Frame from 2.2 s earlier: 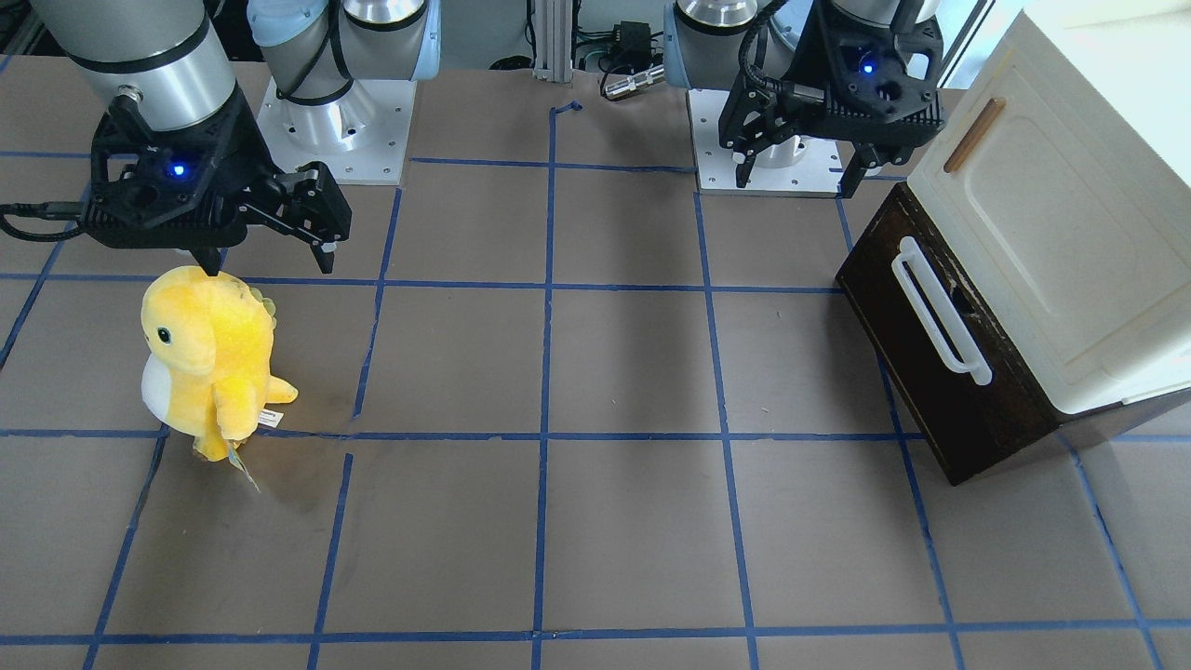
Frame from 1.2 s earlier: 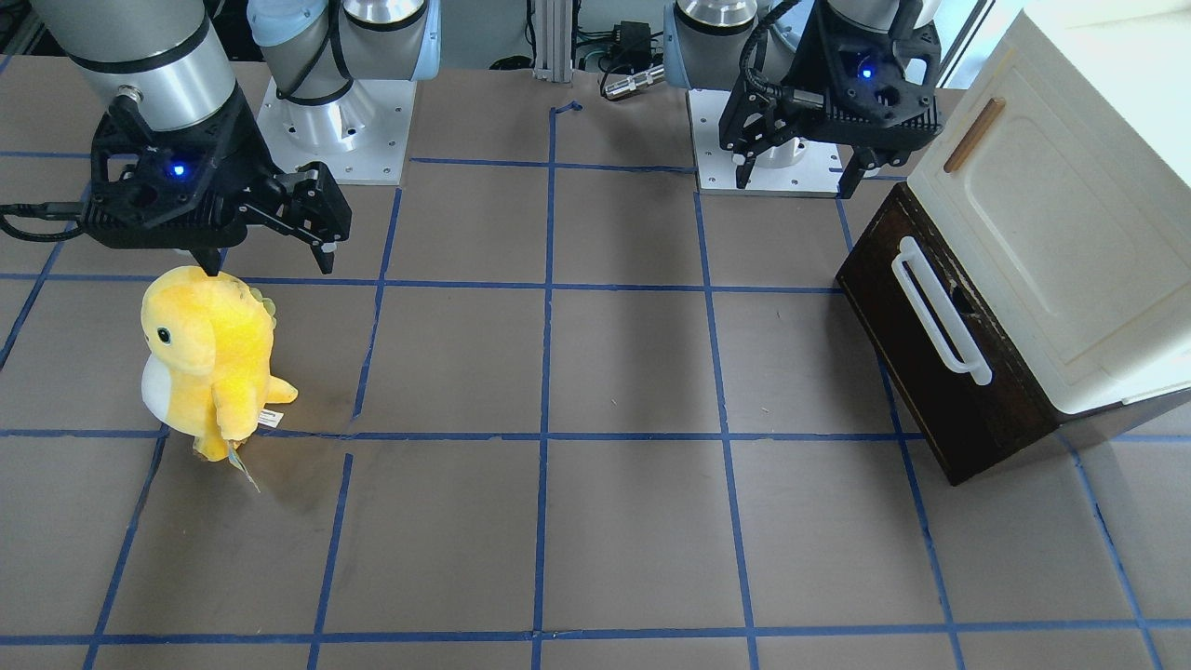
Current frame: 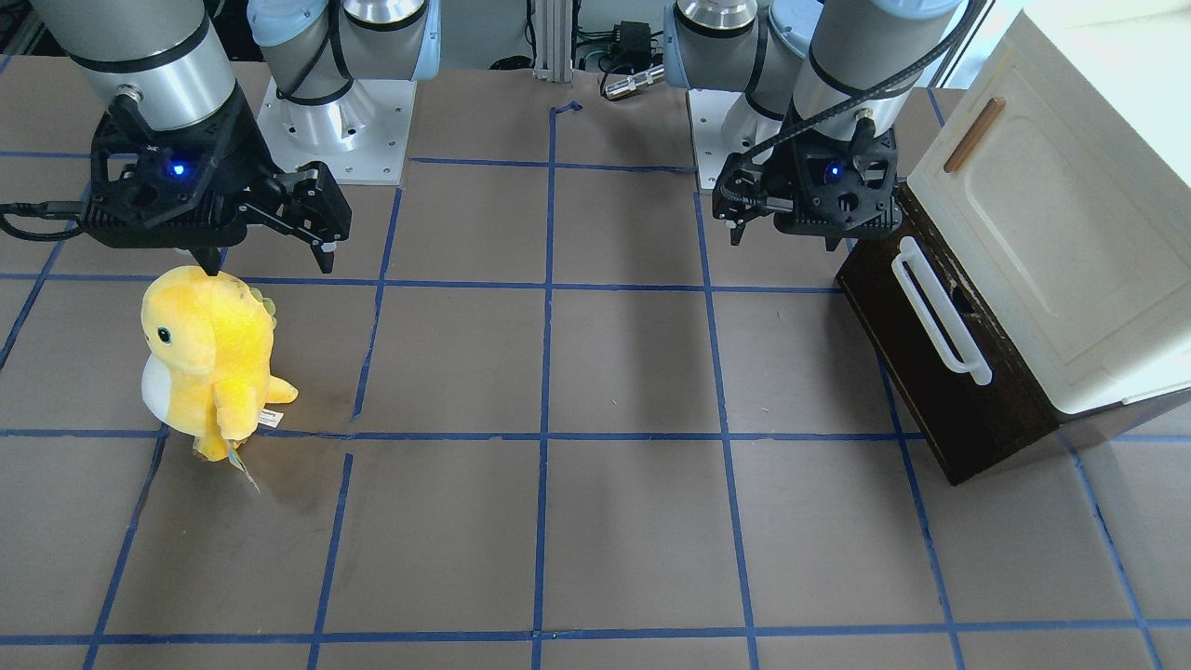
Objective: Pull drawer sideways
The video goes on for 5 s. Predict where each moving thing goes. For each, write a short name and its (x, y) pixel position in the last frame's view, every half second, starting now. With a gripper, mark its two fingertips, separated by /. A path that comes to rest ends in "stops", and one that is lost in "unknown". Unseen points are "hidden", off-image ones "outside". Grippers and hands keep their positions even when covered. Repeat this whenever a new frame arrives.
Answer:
robot's left gripper: (833, 249)/(749, 250) (870, 277)/(793, 291) (922, 294)/(852, 318) (942, 302)/(882, 320) (942, 309)/(889, 322) (949, 306)/(896, 320) (961, 306)/(909, 319) (950, 313)/(927, 319) (943, 316)/(929, 320) (936, 319)/(923, 323) (932, 321)/(920, 325)

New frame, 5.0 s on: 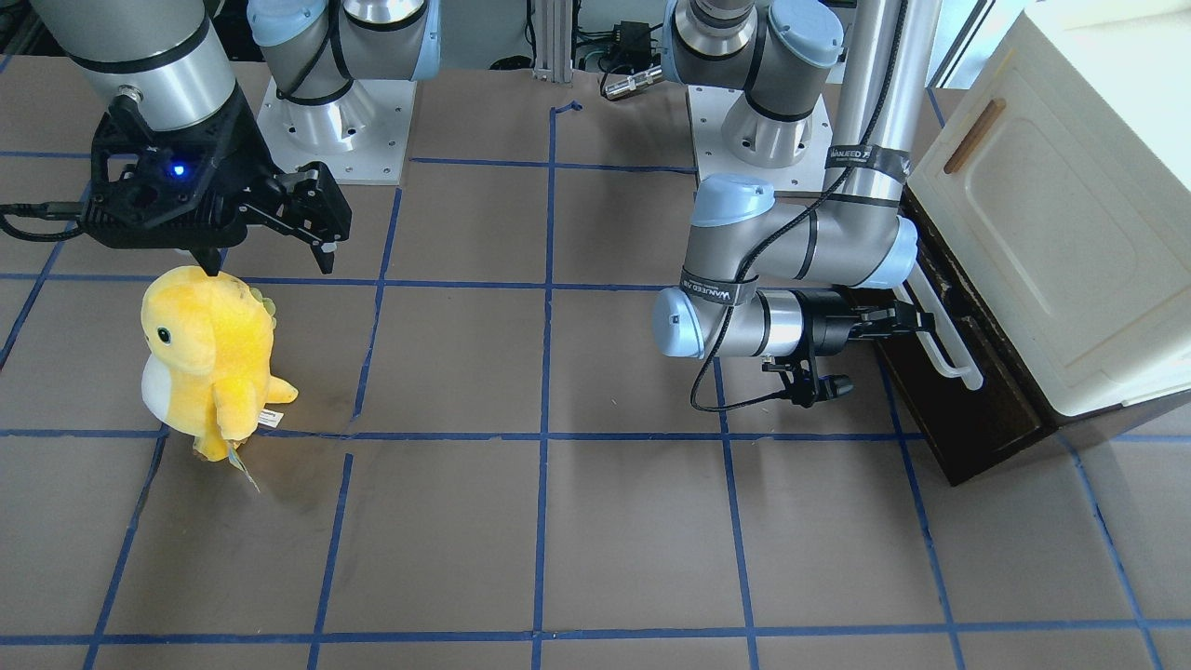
dark wooden drawer with white handle: (999, 329) (994, 329) (991, 331) (986, 331) (980, 332) (973, 332) (966, 333) (959, 333) (954, 334) (949, 335) (944, 336)
robot's left gripper: (933, 321)/(920, 325) (926, 323)/(914, 326) (921, 324)/(909, 327) (916, 325)/(904, 328) (910, 327)/(898, 330) (902, 328)/(890, 331) (891, 328)/(879, 331) (882, 328)/(871, 332) (876, 329)/(865, 333) stops

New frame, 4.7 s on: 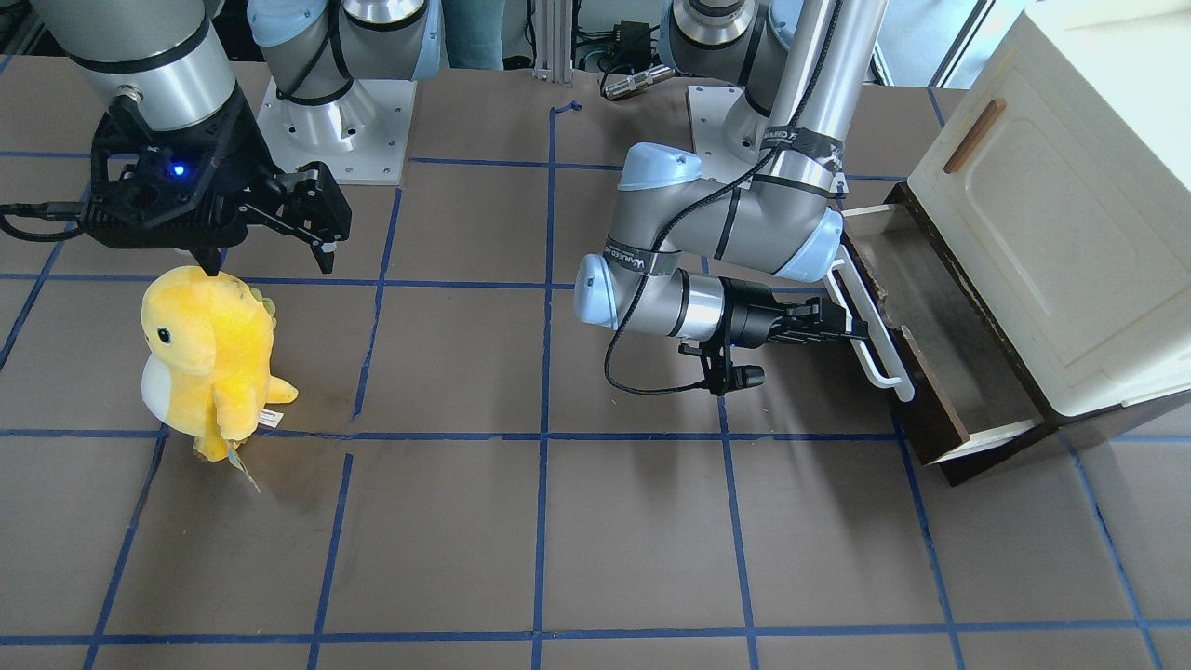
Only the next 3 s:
robot's left gripper: (868, 331)/(857, 334) (871, 329)/(850, 336) (873, 319)/(821, 332) (830, 298)/(758, 307) (798, 244)/(714, 251) (775, 194)/(686, 197) (777, 182)/(688, 182)

